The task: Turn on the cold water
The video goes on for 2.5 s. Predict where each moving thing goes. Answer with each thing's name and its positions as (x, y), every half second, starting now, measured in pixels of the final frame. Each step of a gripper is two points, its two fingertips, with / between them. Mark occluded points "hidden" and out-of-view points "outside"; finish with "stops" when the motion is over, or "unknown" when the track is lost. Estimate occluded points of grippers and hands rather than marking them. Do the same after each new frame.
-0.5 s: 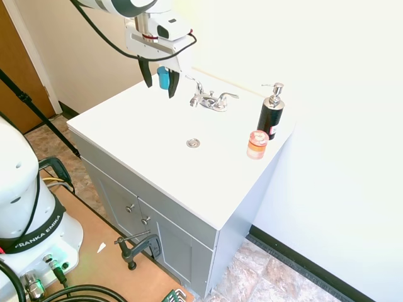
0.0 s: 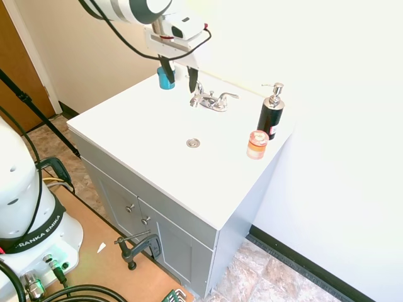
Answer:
white robot gripper with black fingers: (173, 83)/(191, 93) (219, 81)/(238, 86) (229, 85)/(248, 90) (235, 93)/(255, 96) (233, 99)/(254, 101) (230, 104)/(251, 104)

